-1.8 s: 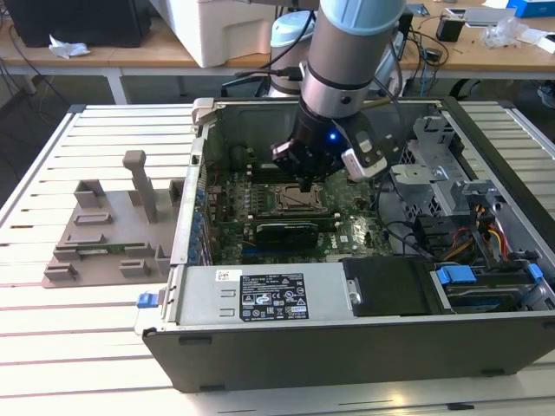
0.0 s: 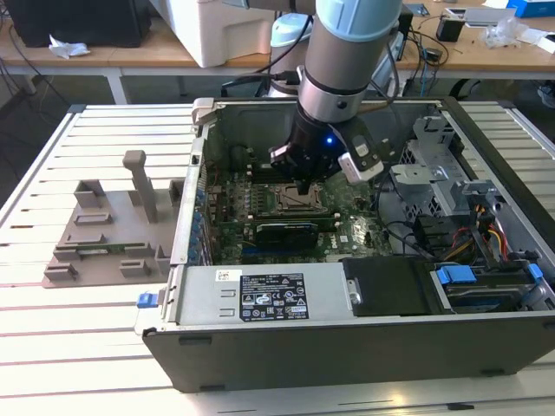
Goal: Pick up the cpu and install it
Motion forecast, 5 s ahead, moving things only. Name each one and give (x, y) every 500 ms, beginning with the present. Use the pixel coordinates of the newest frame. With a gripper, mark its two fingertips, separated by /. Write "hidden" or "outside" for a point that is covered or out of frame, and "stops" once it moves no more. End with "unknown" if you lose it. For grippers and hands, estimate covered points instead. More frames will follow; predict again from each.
gripper: (302, 191)/(302, 191) (301, 193)/(301, 193) (301, 194)/(301, 194) (301, 195)/(300, 195) (301, 198)/(300, 198) (298, 201)/(297, 201) (294, 205)/(294, 205) (286, 209)/(285, 209) (277, 212)/(277, 212) (271, 212)/(271, 212) (271, 210)/(270, 210)

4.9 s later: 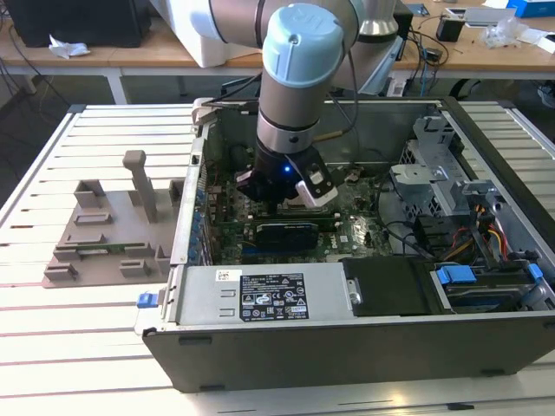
gripper: (271, 210)/(270, 210) (271, 210)/(271, 210) (271, 207)/(271, 207) (277, 202)/(276, 202) (280, 199)/(280, 199) (281, 197)/(281, 197) (281, 194)/(281, 194) (281, 191)/(281, 191) (281, 187)/(281, 187) (283, 183)/(283, 183) (295, 183)/(294, 183)

